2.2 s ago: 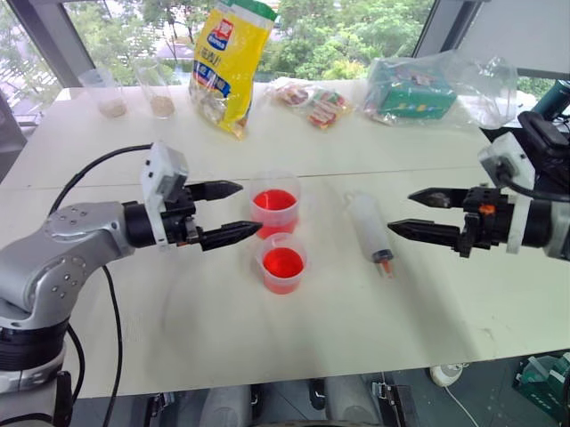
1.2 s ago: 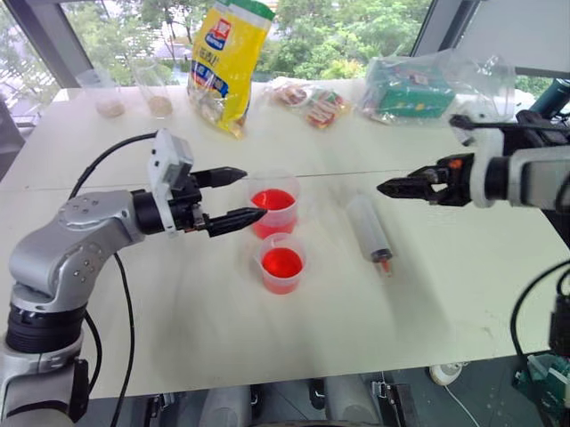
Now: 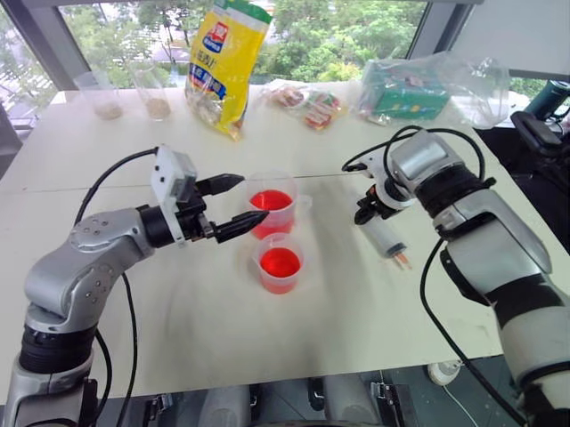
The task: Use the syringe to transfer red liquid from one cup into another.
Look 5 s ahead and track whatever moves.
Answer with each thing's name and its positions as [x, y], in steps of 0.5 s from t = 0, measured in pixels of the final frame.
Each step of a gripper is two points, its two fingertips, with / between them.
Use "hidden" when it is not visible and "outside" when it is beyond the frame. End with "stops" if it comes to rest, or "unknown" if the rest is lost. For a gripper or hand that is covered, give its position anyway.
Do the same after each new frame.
large clear plastic syringe: [375, 228] [353, 137] [313, 101] [276, 161] [274, 181] [275, 182] [277, 182] [278, 179] [278, 176] [274, 175] [282, 178]
left gripper: [245, 178]/[270, 212] [229, 156]/[253, 189] [224, 133]/[247, 168] [241, 128]/[261, 166] [261, 138]/[277, 178] [281, 145]/[295, 183] [286, 146]/[295, 163] [287, 140]/[292, 145] [286, 132]/[292, 137] [278, 133]/[289, 152] [260, 122]/[274, 146]
right gripper: [367, 212]/[356, 222] [353, 114]/[334, 124] [318, 79]/[294, 89] [278, 147]/[257, 160] [275, 164]/[258, 181] [276, 165]/[259, 181] [277, 165]/[259, 180] [278, 164]/[259, 179] [279, 163]/[260, 178] [273, 166]/[256, 181] [281, 171]/[261, 187]

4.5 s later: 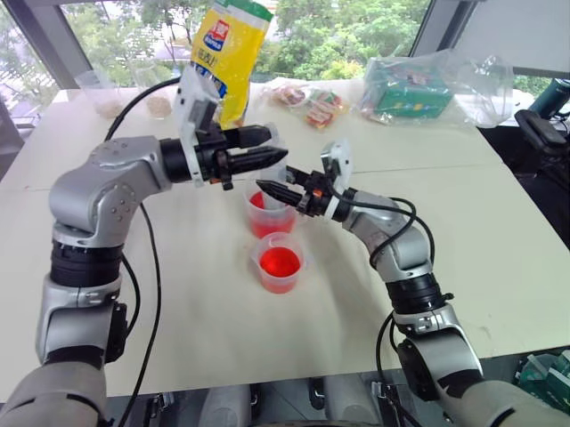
large clear plastic syringe: [274, 175] [282, 178] [289, 181] [292, 189] [291, 200] [292, 202] [290, 201] [283, 206] [287, 196] [312, 196] [347, 212]
left gripper: [278, 133]/[289, 152] [260, 122]/[274, 146] [242, 111]/[259, 140] [239, 101]/[256, 135] [266, 103]/[279, 141] [296, 125]/[301, 152] [303, 142]/[298, 150] [293, 146]/[287, 154] [270, 143]/[276, 172] [255, 150]/[269, 192] [250, 168]/[265, 208]
right gripper: [273, 166]/[256, 181] [281, 171]/[261, 187] [289, 177]/[267, 193] [293, 184]/[271, 201] [292, 190]/[272, 208] [292, 191]/[272, 209] [289, 190]/[270, 208] [282, 189]/[263, 208] [288, 176]/[267, 193] [312, 175]/[292, 190] [345, 189]/[327, 201]

